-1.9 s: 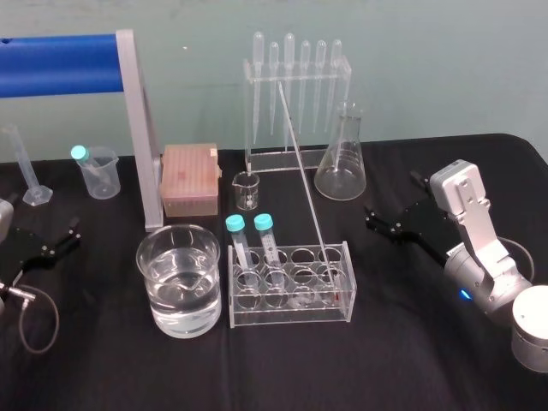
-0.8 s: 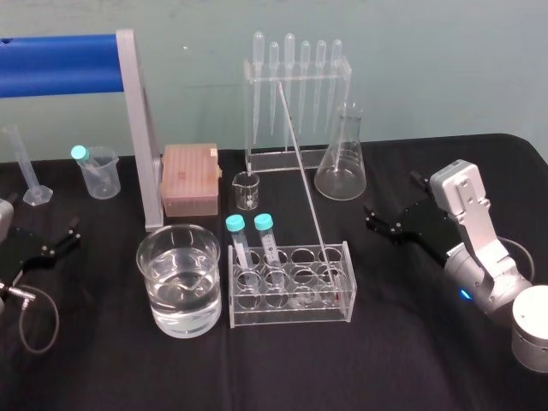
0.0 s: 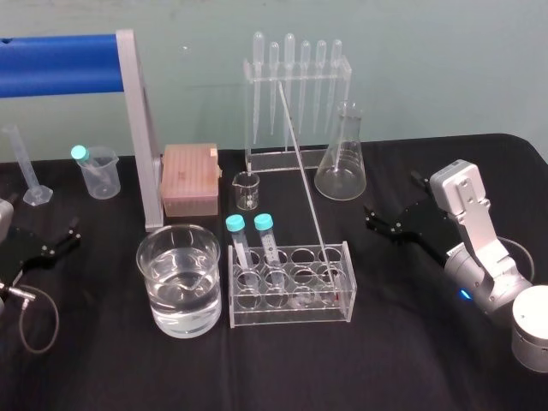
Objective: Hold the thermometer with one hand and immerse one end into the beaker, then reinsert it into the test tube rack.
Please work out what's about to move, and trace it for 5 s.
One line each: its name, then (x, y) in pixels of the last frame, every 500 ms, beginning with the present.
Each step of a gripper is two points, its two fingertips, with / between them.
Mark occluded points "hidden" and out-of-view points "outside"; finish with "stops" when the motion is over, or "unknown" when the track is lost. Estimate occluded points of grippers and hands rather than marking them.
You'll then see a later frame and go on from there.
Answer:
robot's right gripper: (366, 202)/(409, 175) (380, 151)/(429, 131) (349, 84)/(401, 64) (290, 103)/(337, 87) (269, 129)/(314, 115) (260, 145)/(303, 129) (264, 145)/(308, 130) (265, 146)/(308, 132) (266, 145)/(305, 131) (275, 141)/(296, 134) (287, 140)/(290, 139)

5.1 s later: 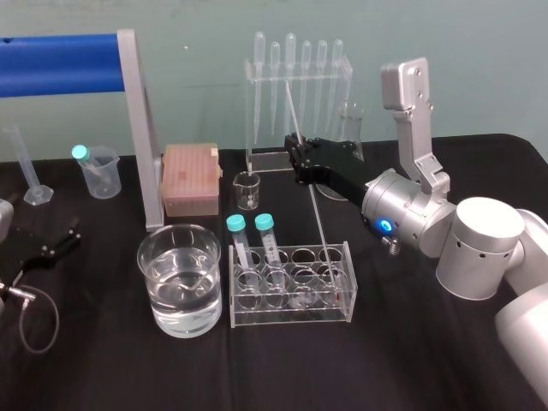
glass thermometer with red tip: (312, 190) (314, 158) (316, 106) (293, 53) (236, 68) (198, 108) (161, 149) (154, 164) (156, 173) (157, 182) (158, 184)
robot's right gripper: (287, 140)/(290, 139) (286, 127)/(290, 126) (298, 44)/(302, 43) outside (204, 4)/(207, 1) (147, 63)/(150, 60) (120, 102)/(123, 99) (120, 131)/(122, 128) (124, 141)/(127, 138) stops

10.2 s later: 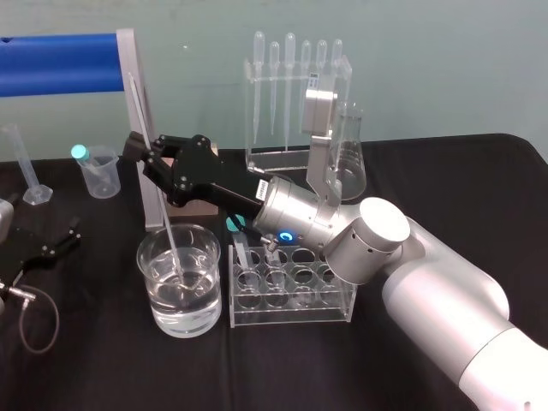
glass thermometer with red tip: (158, 184) (158, 184) (187, 124) (217, 63) (327, 76) (353, 118) (340, 148) (330, 169) (326, 185) (325, 190) (323, 190)
robot's right gripper: (125, 143)/(127, 140) (125, 143)/(128, 140) (134, 104)/(136, 101) (197, 0)/outside (338, 20)/(341, 17) (339, 72)/(342, 70) (321, 99)/(323, 96) (308, 125)/(311, 123) (305, 141)/(308, 138) stops

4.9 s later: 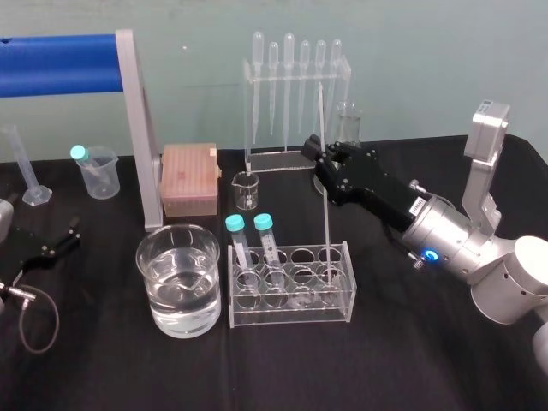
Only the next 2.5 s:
glass thermometer with red tip: (325, 190) (314, 191) (305, 193) stops
robot's right gripper: (305, 143)/(307, 141) (296, 146)/(309, 135) (289, 152)/(316, 128) (287, 154)/(318, 127) (374, 131)/(422, 109) (389, 177)/(436, 163)

